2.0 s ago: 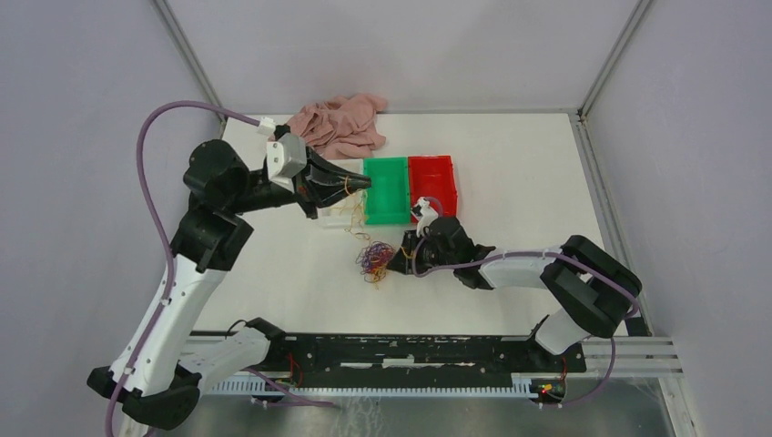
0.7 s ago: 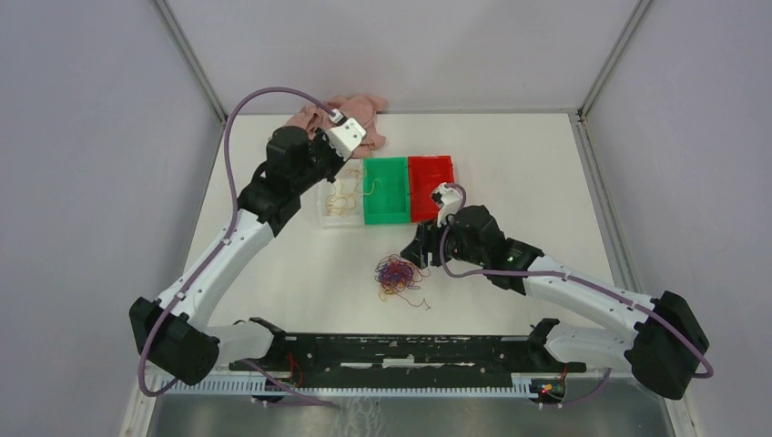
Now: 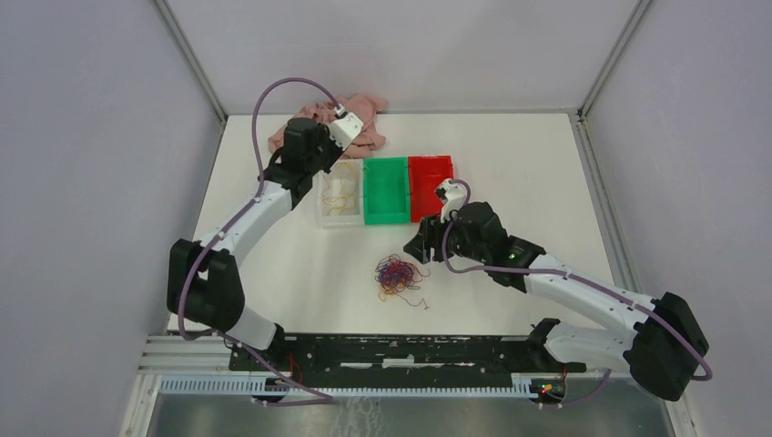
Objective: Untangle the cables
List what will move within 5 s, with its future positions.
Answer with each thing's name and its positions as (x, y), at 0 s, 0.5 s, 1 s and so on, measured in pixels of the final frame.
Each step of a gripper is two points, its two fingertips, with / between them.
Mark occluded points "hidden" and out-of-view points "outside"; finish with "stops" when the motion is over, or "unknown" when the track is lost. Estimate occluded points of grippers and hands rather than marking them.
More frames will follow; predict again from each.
robot's left gripper: (334, 145)/(334, 145) (330, 151)/(330, 151) (326, 156)/(326, 156) (337, 159)/(337, 159) (336, 166)/(336, 167) (328, 147)/(348, 167) (317, 164)/(335, 183) (313, 185)/(328, 200) (316, 186)/(327, 196) stops
robot's right gripper: (405, 246)/(421, 240) (411, 238)/(426, 233) (413, 235)/(428, 232) (414, 234)/(428, 231) (414, 233)/(429, 230) (414, 232)/(428, 230) (386, 205)/(405, 204) (364, 197)/(377, 196) (359, 197)/(370, 196) (362, 194)/(368, 194) (364, 191)/(364, 191)

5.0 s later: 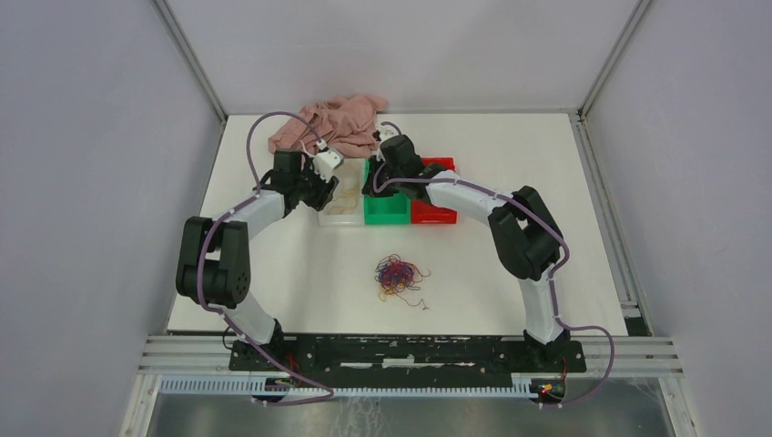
tangled bundle of coloured cables: (397, 275) (397, 275) (397, 275) (398, 276) (392, 257) (380, 245) (375, 246) (374, 248) (374, 250) (380, 258) (354, 253)
yellow cable: (391, 287) (391, 287) (391, 287) (389, 287) (382, 263) (369, 245) (364, 245) (363, 248) (363, 248) (363, 236) (351, 230)
robot's left gripper: (320, 188)/(332, 198) (318, 188)/(338, 206) (313, 166)/(336, 186) (310, 170)/(333, 192) (312, 183)/(332, 209) (337, 226)/(347, 255) (348, 238)/(351, 250) (348, 234)/(350, 250) (345, 228)/(345, 228) (342, 202)/(342, 202) (345, 204)/(345, 204)
robot's right gripper: (364, 191)/(364, 191) (358, 188)/(364, 187) (374, 205)/(395, 198) (386, 288)/(402, 265) (395, 268)/(395, 268) (385, 251)/(385, 251) (381, 250)/(381, 250) (378, 250)/(378, 250) (378, 253)/(378, 253) (387, 261)/(388, 261) (396, 259)/(411, 249)

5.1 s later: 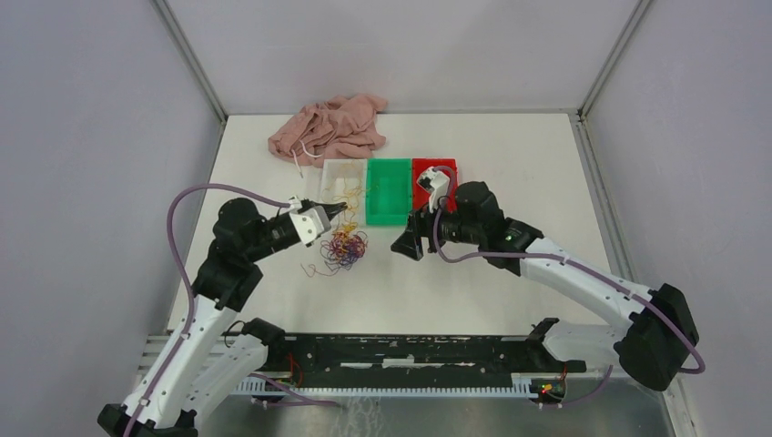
tangled bundle of coloured cables: (344, 250) (363, 268) (364, 264) (373, 267) (379, 271) (385, 274) (384, 273) (381, 268) (377, 262) (330, 261) (333, 263)
yellow cable: (346, 229) (359, 239) (360, 236) (359, 221) (356, 191) (353, 161) (338, 128) (318, 110) (299, 106) (298, 104) (328, 104)
robot's left gripper: (347, 204)/(347, 204) (353, 205)/(353, 205) (357, 197)/(357, 197) (357, 177)/(357, 177) (351, 143)/(351, 143) (328, 85)/(328, 85) (293, 25)/(293, 25) outside outside outside (307, 3)/(307, 3)
robot's right gripper: (392, 247)/(408, 233) (355, 237)/(366, 222) (350, 242)/(358, 234) (359, 251)/(368, 245) (380, 266)/(390, 260) (393, 273)/(404, 267) (398, 271)/(407, 265) (405, 270)/(415, 265) (409, 270)/(419, 265) (402, 262)/(423, 249) (338, 220)/(356, 193)

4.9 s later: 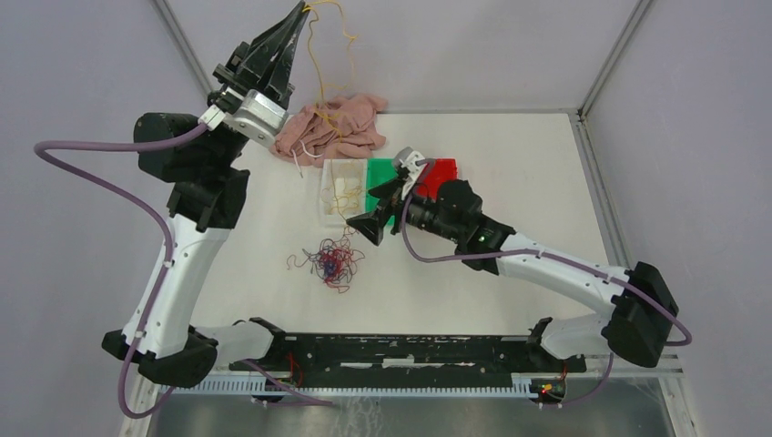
tangled bundle of coloured cables: (333, 263) (333, 263) (342, 258) (373, 265) (403, 264) (417, 255) (420, 257) (421, 258) stops
yellow cable: (329, 105) (317, 94) (285, 106) (286, 107) (296, 106) (315, 97) (344, 97) (340, 106) (337, 106) (307, 120) (337, 127)
robot's left gripper: (308, 3)/(308, 3) outside outside outside outside outside outside outside outside outside (320, 25)/(320, 25)
robot's right gripper: (348, 220)/(367, 193) (326, 229)/(338, 215) (357, 262)/(366, 255) (388, 273)/(388, 273) (417, 274)/(417, 274) (430, 265)/(441, 264) (400, 258)/(416, 242) (379, 250)/(388, 240) (394, 248)/(394, 248) (415, 267)/(415, 267) (403, 252)/(415, 247)

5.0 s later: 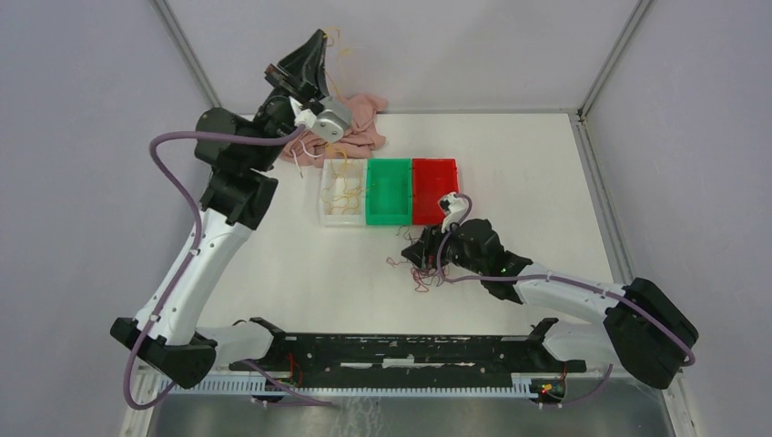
yellow cable: (339, 128) (355, 152) (340, 162) (343, 178) (345, 187) (345, 190) stops
robot's left gripper: (324, 30)/(324, 30) (331, 68)/(331, 68) (324, 70)/(324, 70) (314, 92)/(314, 92) (329, 118)/(329, 118) (350, 151)/(350, 151) (343, 161)/(343, 161) (342, 169)/(342, 169) (341, 147)/(353, 168) (325, 138)/(341, 164) (299, 123)/(322, 148)
robot's right gripper: (403, 251)/(416, 246) (408, 251)/(425, 245) (412, 252)/(429, 246) (412, 253)/(429, 247) (415, 252)/(432, 247) (418, 249)/(435, 245) (414, 222)/(431, 221) (401, 205)/(417, 206) (390, 198)/(406, 200) (374, 187)/(389, 189) (366, 184)/(378, 187)

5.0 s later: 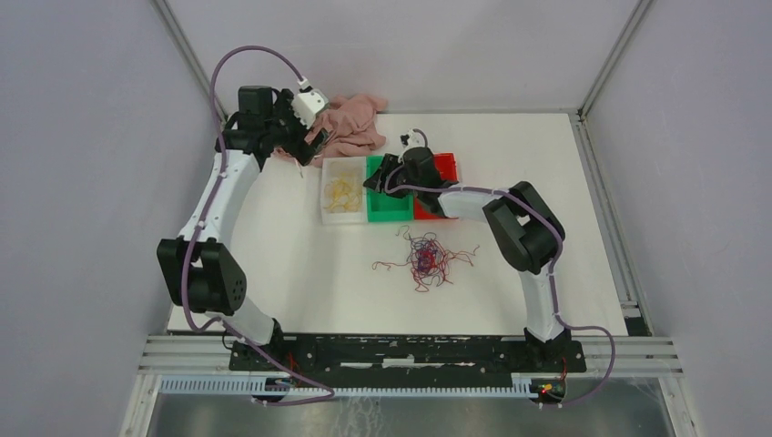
robot's left gripper: (298, 124)/(321, 149) (298, 139)/(320, 163) (292, 139)/(315, 163) (293, 144)/(315, 167) (291, 143)/(313, 166) (289, 142)/(312, 165) (285, 140)/(309, 163) (295, 169)/(316, 190) (321, 191)/(338, 211) (312, 181)/(332, 199) (309, 164)/(332, 187)
robot's right gripper: (365, 184)/(377, 186) (364, 176)/(373, 179) (366, 172)/(372, 173) (359, 162)/(366, 162) (351, 180)/(358, 179) (343, 187)/(350, 186) (337, 177)/(364, 168) (426, 226)/(453, 222) (429, 258)/(446, 255) (419, 261)/(433, 258) (429, 248)/(443, 246)

